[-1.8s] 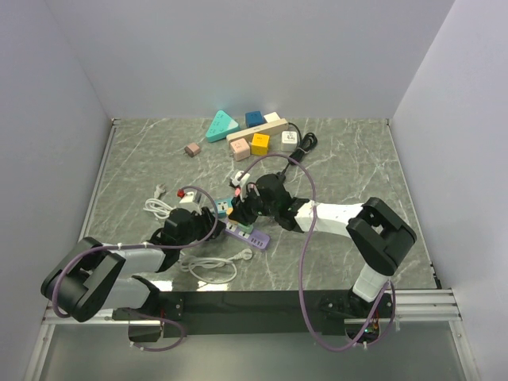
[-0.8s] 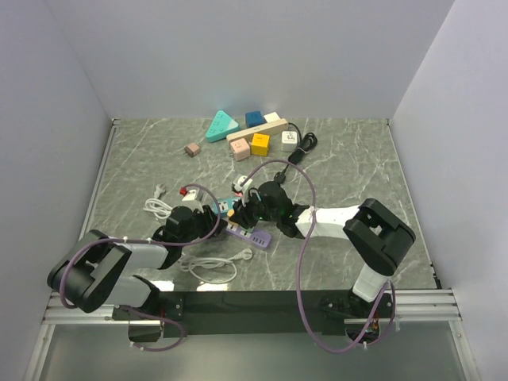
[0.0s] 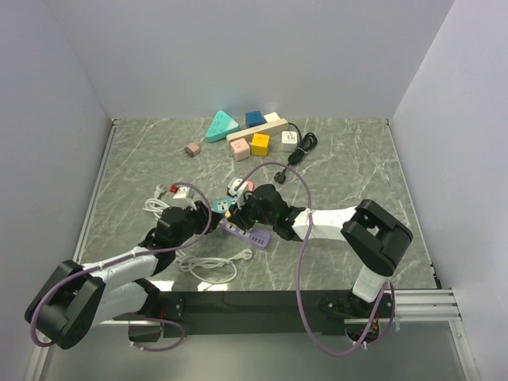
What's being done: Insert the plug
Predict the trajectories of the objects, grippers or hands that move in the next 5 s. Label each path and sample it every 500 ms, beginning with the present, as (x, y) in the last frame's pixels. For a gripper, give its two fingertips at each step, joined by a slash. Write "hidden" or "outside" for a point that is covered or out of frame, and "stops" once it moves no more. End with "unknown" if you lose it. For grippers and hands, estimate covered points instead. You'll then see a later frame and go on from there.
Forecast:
robot's left gripper: (217, 215)/(221, 215) (220, 218)/(224, 218) (218, 213)/(223, 213) (221, 218)/(225, 217) (219, 211)/(224, 211) (224, 209)/(228, 209) (229, 209)/(233, 209) stops
robot's right gripper: (229, 219)/(232, 213) (228, 219)/(232, 213) (228, 219)/(232, 213) (229, 218)/(233, 213) (230, 219)/(234, 213) (229, 220)/(234, 214) (230, 221)/(234, 215) (234, 236)/(247, 221) (235, 223)/(253, 207) (244, 233)/(258, 218) (245, 235)/(255, 223)

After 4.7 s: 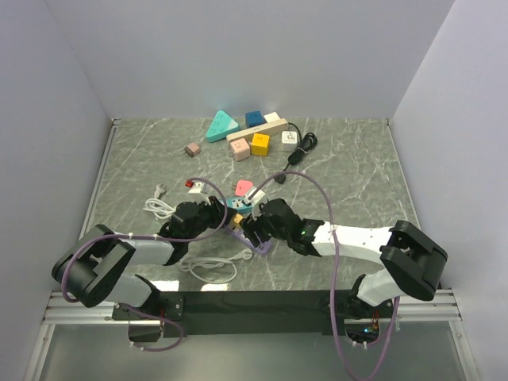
purple power strip: (249, 240) (250, 240) (250, 240) (251, 240) (246, 241) (246, 242) (246, 242) (245, 241) (245, 240) (244, 239) (233, 239)
teal power strip: (242, 203) (242, 203) (242, 203) (242, 203) (242, 203) (242, 203) (242, 203) (238, 203) (235, 203) (234, 203) (229, 205)
robot's left gripper: (232, 210)/(236, 210) (232, 210)/(236, 210) (232, 210)/(236, 211) (232, 210)/(236, 211) (233, 210)/(236, 211) (232, 210)/(236, 210) (230, 211)/(237, 212) (219, 203)/(231, 204) (208, 209)/(220, 209) (206, 210)/(219, 210) (202, 211)/(215, 211)
robot's right gripper: (244, 233)/(256, 220) (243, 233)/(252, 222) (245, 230)/(250, 224) (246, 231)/(252, 225) (244, 233)/(250, 228) (242, 232)/(248, 228) (245, 240)/(260, 227) (234, 225)/(250, 210) (233, 225)/(242, 215) (233, 223)/(238, 218) (220, 222)/(225, 216)

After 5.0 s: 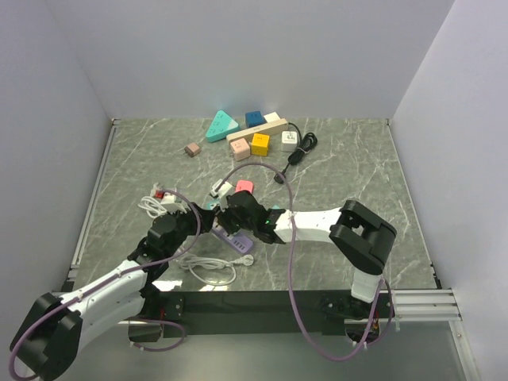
light teal plug adapter: (276, 213) (276, 213) (276, 213) hidden (276, 213) hidden hidden hidden (259, 218) stops
robot's left gripper: (202, 211)/(215, 211) (194, 214)/(207, 211) (194, 214)/(208, 212) (196, 212)/(210, 210) (201, 203)/(215, 201) (208, 201)/(221, 201) (213, 200)/(226, 201) (223, 202)/(235, 206) (237, 205)/(246, 211) (245, 211)/(254, 218) (254, 217)/(258, 221)
robot's right gripper: (218, 222)/(223, 217) (208, 226)/(214, 219) (209, 224)/(225, 205) (261, 207)/(282, 197) (268, 213)/(289, 206) (267, 217)/(284, 210) (266, 217)/(279, 212) (265, 216)/(277, 210) (252, 224)/(262, 214) (249, 227)/(258, 215) (249, 229)/(257, 217)

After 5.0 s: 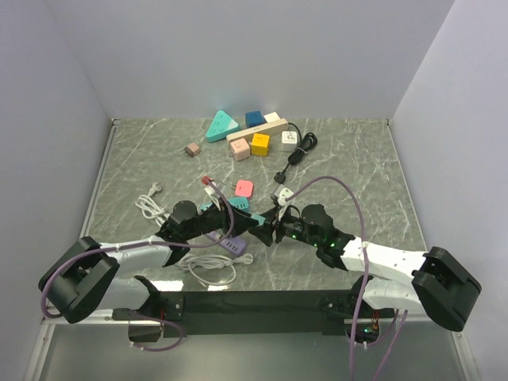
teal power strip: (225, 208) (225, 208) (225, 208) (225, 208) (225, 208) (225, 208) (225, 208) (225, 208) (225, 207) (230, 202) (242, 196)
light teal plug adapter: (258, 221) (262, 228) (257, 242) (256, 245) (256, 242) (254, 223) (249, 198) (247, 190) (247, 190) (249, 188) (251, 182)
robot's left gripper: (253, 217)/(257, 221) (261, 227)/(262, 229) (256, 237)/(256, 241) (253, 238)/(253, 243) (253, 239)/(253, 244) (244, 218)/(251, 233) (200, 206)/(216, 205) (181, 223)/(196, 214) (175, 217)/(189, 206) (183, 204)/(193, 196) (202, 189)/(202, 189)
robot's right gripper: (249, 229)/(257, 217) (253, 234)/(266, 215) (255, 231)/(264, 213) (253, 251)/(257, 234) (251, 249)/(252, 241) (251, 234)/(254, 227) (243, 194)/(249, 189) (243, 195)/(248, 190) (243, 195)/(248, 190) (246, 193)/(252, 188) (248, 185)/(254, 180)

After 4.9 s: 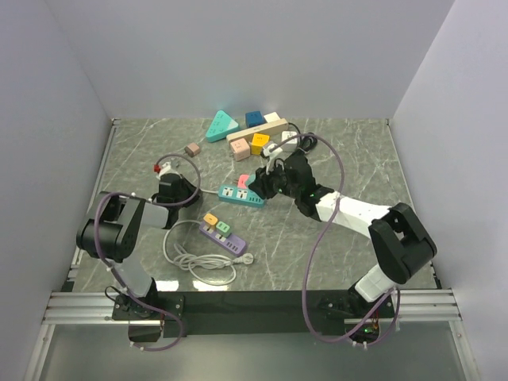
teal power strip: (241, 196) (244, 194) (245, 194) (245, 194) (245, 201) (245, 206) (245, 206) (246, 206) (249, 203) stops
robot's left gripper: (200, 190)/(200, 190) (212, 190)/(212, 190) (218, 191)/(218, 191) (221, 196)/(221, 196) (224, 198)/(224, 198) (226, 200)/(227, 200) (220, 196)/(225, 196) (224, 195)/(228, 194) stops
robot's right gripper: (249, 186)/(254, 181) (248, 186)/(253, 180) (250, 183)/(254, 178) (249, 180)/(254, 175) (246, 188)/(251, 183) (254, 205)/(258, 200) (247, 200)/(253, 195) stops

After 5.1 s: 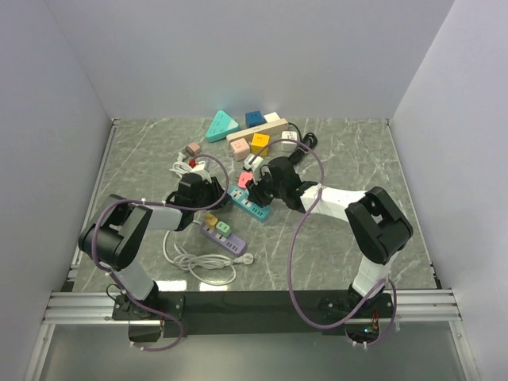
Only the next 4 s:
robot's left gripper: (226, 197)/(231, 197) (226, 197)/(231, 197) (226, 198)/(231, 197) (226, 197)/(231, 197) (226, 198)/(231, 198) (225, 197)/(231, 196) (217, 193)/(233, 192) (186, 181)/(206, 175) (169, 186)/(190, 177)
robot's right gripper: (248, 199)/(252, 193) (247, 198)/(252, 193) (246, 197)/(250, 191) (245, 198)/(250, 192) (243, 196)/(247, 191) (243, 196)/(248, 192) (245, 209)/(259, 196) (267, 192)/(290, 184) (294, 189)/(319, 189)

